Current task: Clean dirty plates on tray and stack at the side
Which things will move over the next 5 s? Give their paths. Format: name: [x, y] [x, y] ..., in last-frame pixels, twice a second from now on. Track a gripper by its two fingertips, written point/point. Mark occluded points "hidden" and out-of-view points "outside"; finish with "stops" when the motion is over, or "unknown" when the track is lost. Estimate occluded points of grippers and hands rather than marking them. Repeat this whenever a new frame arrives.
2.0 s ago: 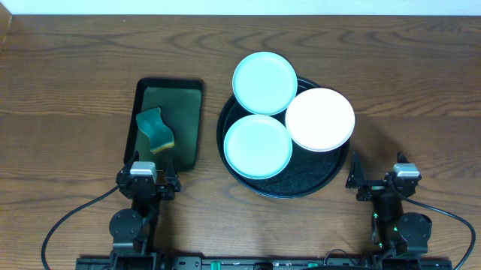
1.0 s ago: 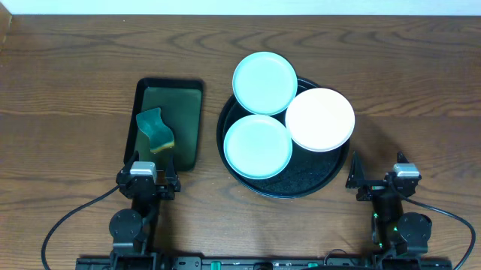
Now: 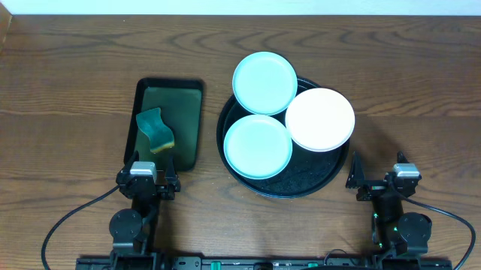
green and yellow sponge: [156, 130] [156, 130] [156, 130] [156, 130] [156, 130] [156, 130] [156, 130] [153, 127] [145, 115] [159, 129] [196, 122]
robot's left gripper: [141, 152]/[173, 154] [161, 150]/[190, 159] [161, 150]/[194, 172] [152, 102]/[185, 108] [136, 115]/[163, 100] [138, 133]/[160, 116] [147, 137]/[168, 122] [156, 131]/[158, 130] [139, 93]/[141, 91] [155, 121]/[157, 120] [217, 111]/[220, 111]

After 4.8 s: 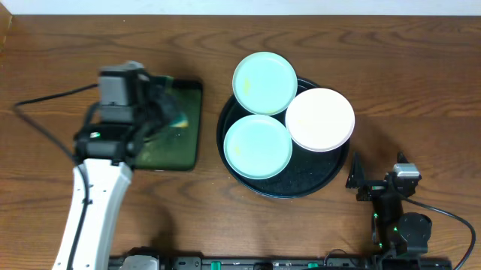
green and yellow sponge: [170, 110] [236, 140] [258, 151] stops
robot's left gripper: [171, 98]/[173, 97] [262, 144]/[264, 143] [254, 151]/[275, 147] [176, 119]/[199, 104] [145, 136]/[169, 116] [146, 136]/[169, 116] [146, 137]/[169, 116] [146, 137]/[169, 117] [152, 136]/[174, 119] [213, 133]/[235, 127] [244, 152]/[265, 152]
robot's right gripper: [356, 153]/[397, 153] [356, 153]/[397, 153] [356, 153]/[397, 153] [356, 153]/[397, 153] [384, 165]/[431, 148] [337, 117]/[364, 105] [285, 147]/[311, 148] [285, 151]/[304, 152] [285, 151]/[298, 151] [288, 151]/[293, 151] [288, 151]/[294, 151]

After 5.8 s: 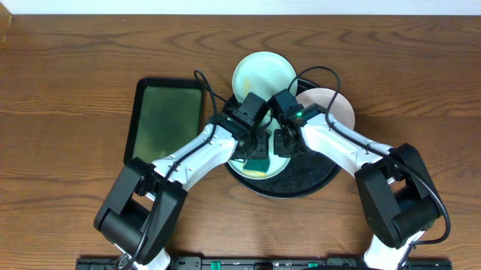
green and yellow sponge: [257, 152] [257, 149] [257, 143] [258, 137] [257, 136] [256, 135] [249, 143] [214, 134] [170, 130] [153, 134] [143, 138]
mint green plate: [258, 147] [257, 146] [257, 145] [256, 144] [256, 144] [256, 144] [256, 146] [259, 141] [271, 127] [271, 103] [271, 95]
mint green plate: [265, 83] [268, 83] [275, 83] [281, 83] [281, 83] [280, 83] [279, 83] [276, 83] [271, 83] stops
pale pink plate: [320, 119] [321, 123] [323, 128] [325, 133] [325, 133] [325, 133] [325, 131] [324, 129] [323, 125] stops
robot's left gripper: [251, 150]/[269, 151] [253, 154]/[256, 154] [229, 137]/[231, 137] [258, 133]/[260, 133] [229, 136]/[232, 136] [241, 118]/[244, 118] [243, 140]/[246, 140] [209, 119]/[211, 119] [162, 121]/[164, 120] [131, 129]/[133, 127] [130, 130]/[132, 128]
robot's right gripper: [288, 151]/[294, 151] [288, 151]/[293, 151] [287, 152]/[291, 152] [287, 152]/[290, 152] [288, 152]/[290, 152] [288, 152]/[290, 152] [289, 151]/[289, 151] [290, 149]/[290, 149] [302, 122]/[302, 122] [300, 91]/[300, 91] [284, 72]/[284, 72]

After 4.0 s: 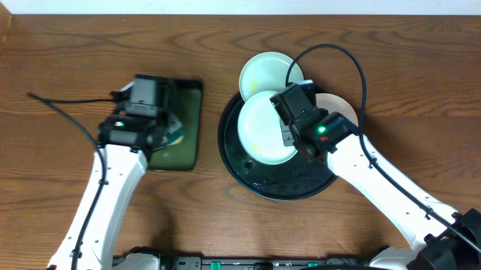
green and yellow sponge: [170, 130] [153, 134] [143, 138] stops
mint green plate: [271, 127] [271, 103] [271, 95] [270, 111] [366, 73] [387, 91] [390, 97] stops
mint green plate: [271, 83] [271, 83] [271, 83] [271, 83] [271, 83] [271, 83] [271, 83] [271, 83] [271, 83] [267, 87] [260, 92]
robot's left gripper: [162, 121]/[164, 120] [131, 129]/[133, 127] stops
robot's right gripper: [302, 122]/[302, 122] [300, 91]/[300, 91] [284, 72]/[284, 72] [293, 91]/[293, 91] [396, 73]/[396, 73] [423, 94]/[431, 100] [353, 72]/[361, 74] [310, 62]/[326, 61] [294, 79]/[310, 76] [294, 77]/[302, 75] [294, 79]/[294, 79]

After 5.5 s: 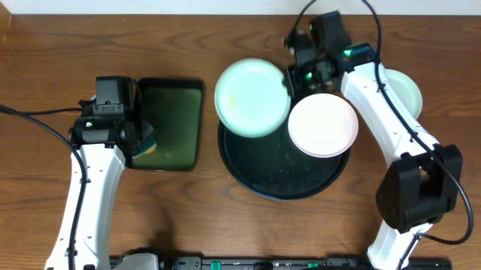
green and yellow sponge: [143, 140] [150, 127] [158, 125] [163, 130] [160, 125] [160, 125] [160, 125] [161, 128] [162, 129] [176, 121] [230, 134]
mint green plate: [253, 97] [258, 128] [256, 137] [255, 140] [255, 140] [253, 146] [251, 152] stops
pale pink plate: [323, 125] [323, 125] [319, 122] [313, 116] [314, 118] [312, 119] [309, 118] stops
robot's left gripper: [131, 131]/[133, 129] [140, 121]/[142, 119] [152, 110]/[154, 109] [159, 125]/[160, 123] [152, 114]/[154, 112] [153, 116]/[155, 115] [154, 119]/[156, 118] [158, 126]/[160, 124] [157, 130]/[159, 128] [168, 110]/[170, 109] [240, 131]/[242, 130]
robot's right gripper: [285, 84]/[285, 84] [287, 117]/[287, 117] [287, 130]/[287, 130] [286, 132]/[286, 132] [286, 131]/[286, 131] [286, 142]/[286, 142] [284, 148]/[284, 148] [284, 147]/[284, 147] stops

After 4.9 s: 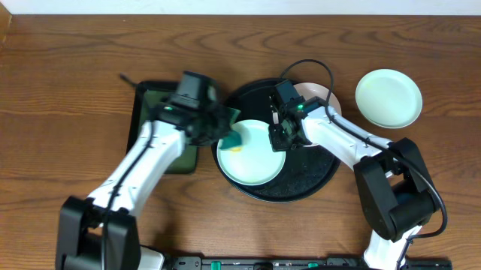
green and yellow sponge: [228, 133] [237, 138] [247, 143] [252, 146] [238, 140] [254, 138] [254, 144] hidden [176, 127] [144, 137] [144, 138]
mint green plate: [251, 152] [253, 150] [255, 148] [257, 146] [257, 144] [257, 144] [257, 144] [257, 144] [262, 109] [268, 73] [271, 71]
robot's left gripper: [230, 128]/[232, 127] [246, 133]/[248, 133] [250, 134]/[252, 133] [251, 140]/[254, 140] [227, 139]/[230, 139] [253, 128]/[255, 127] [249, 141]/[251, 140] [215, 118]/[217, 117] [165, 118]/[167, 116] [132, 130]/[134, 128] [132, 130]/[134, 129]
robot's right gripper: [283, 144]/[283, 144] [287, 142]/[287, 142] [289, 141]/[289, 141] [290, 141]/[290, 141] [291, 140]/[291, 140] [291, 140]/[291, 140] [291, 140]/[291, 140] [290, 140]/[290, 140] [293, 96]/[293, 96] [282, 57]/[282, 57] [275, 52]/[275, 52]

